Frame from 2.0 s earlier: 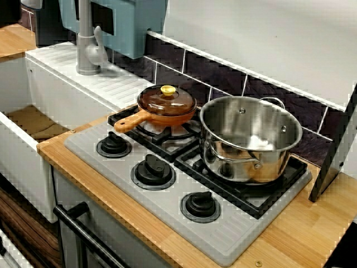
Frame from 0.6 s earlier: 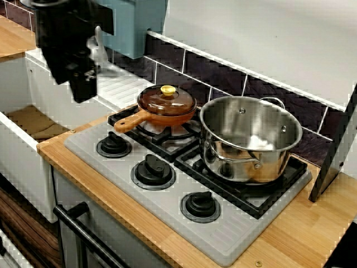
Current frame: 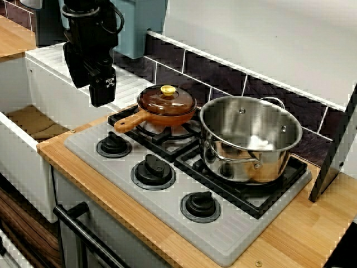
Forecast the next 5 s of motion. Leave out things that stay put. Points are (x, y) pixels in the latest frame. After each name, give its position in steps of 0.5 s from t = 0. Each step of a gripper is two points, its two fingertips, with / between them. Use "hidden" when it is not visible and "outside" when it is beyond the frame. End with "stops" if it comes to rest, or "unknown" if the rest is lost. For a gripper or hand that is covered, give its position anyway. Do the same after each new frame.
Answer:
orange frying pan: (160, 112) (160, 112) (160, 112) (160, 112) (160, 112) (159, 110) (155, 101) (152, 93) (153, 75) (155, 58) (157, 33)
glass lid with yellow knob: (167, 99) (167, 99) (167, 99) (167, 99) (167, 99) (166, 97) (163, 88) (160, 78) (161, 60) (163, 42) hidden
black robot gripper: (81, 86)/(102, 105) (82, 85)/(103, 104) (92, 97)/(113, 116) (104, 113)/(125, 131) (110, 119)/(128, 136) (112, 121)/(128, 135) (107, 113)/(122, 125) (102, 104)/(116, 114) (100, 85)/(114, 95) (98, 66)/(113, 76) (99, 37)/(114, 46)

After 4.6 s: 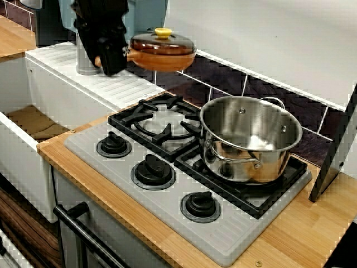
orange frying pan: (155, 58) (158, 26) (160, 5) (161, 5) (163, 30) (147, 77) (138, 104) (136, 103) (135, 108) (135, 111) (131, 111)
glass lid with yellow knob: (163, 41) hidden hidden hidden (172, 18) (158, 71) (149, 101) (148, 100) (169, 100) (182, 99) (183, 98)
black robot gripper: (98, 65)/(113, 74) (100, 31)/(114, 39) (101, 7)/(114, 14) (102, 4)/(114, 9) (107, 24)/(123, 31) (105, 53)/(120, 64) (104, 70)/(118, 83) (99, 72)/(112, 84) (93, 84)/(106, 96) (88, 95)/(101, 107) (81, 97)/(94, 109)

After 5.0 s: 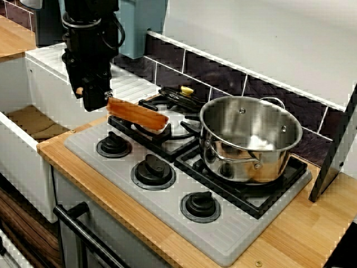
orange frying pan: (131, 111) (121, 119) (115, 124) (115, 124) (115, 124) (115, 124) (115, 124) (115, 117) (118, 100) (128, 70) (138, 61)
black robot gripper: (81, 97)/(94, 109) (75, 104)/(85, 116) (71, 105)/(85, 121) (82, 103)/(101, 126) (112, 113)/(127, 135) (132, 126)/(145, 147) (135, 133)/(142, 146) (132, 127)/(139, 139) (134, 111)/(142, 121) (143, 78)/(152, 88) (156, 70)/(164, 80)

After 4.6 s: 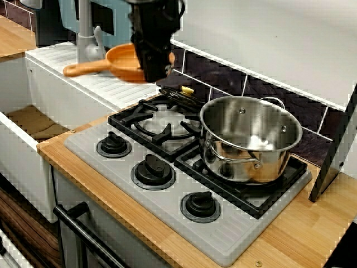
orange frying pan: (129, 64) (140, 60) (151, 55) (157, 51) (150, 55) (147, 69) (144, 83) (144, 91) (144, 99) (144, 108) (144, 115)
black robot gripper: (145, 71)/(154, 81) (158, 70)/(167, 80) (171, 68)/(180, 78) (180, 65)/(188, 75) (171, 66)/(180, 76) (167, 79)/(175, 89) (163, 92)/(171, 102) (162, 98)/(171, 108) (162, 105)/(170, 115) (162, 113)/(171, 122) (162, 115)/(177, 126)

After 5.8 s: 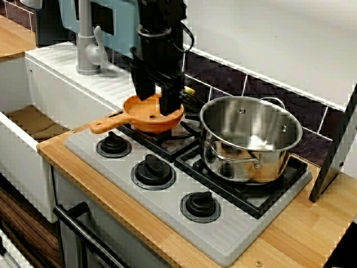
orange frying pan: (144, 115) (144, 115) (144, 115) (144, 115) (144, 115) (144, 115) (144, 115) (141, 114) (139, 105) (151, 86) (170, 65)
black robot gripper: (144, 98)/(168, 114) (122, 95)/(145, 113) (101, 100)/(122, 119) (85, 105)/(104, 126) (87, 110)/(106, 131) (89, 117)/(108, 137) (92, 121)/(110, 141) (93, 123)/(106, 139) (90, 114)/(103, 128) (101, 96)/(115, 109) (119, 75)/(134, 88)

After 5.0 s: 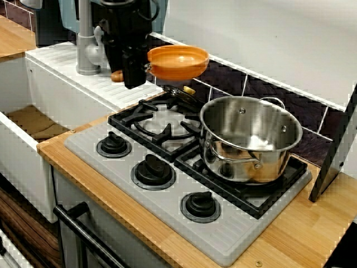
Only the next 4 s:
orange frying pan: (170, 65) (184, 60) (195, 59) (200, 57) (204, 55) (202, 50) stops
black robot gripper: (119, 75)/(134, 88) (131, 72)/(146, 85) (141, 72)/(155, 88) (146, 71)/(159, 89) (148, 70)/(161, 90) (145, 67)/(158, 87) (143, 64)/(155, 85) stops

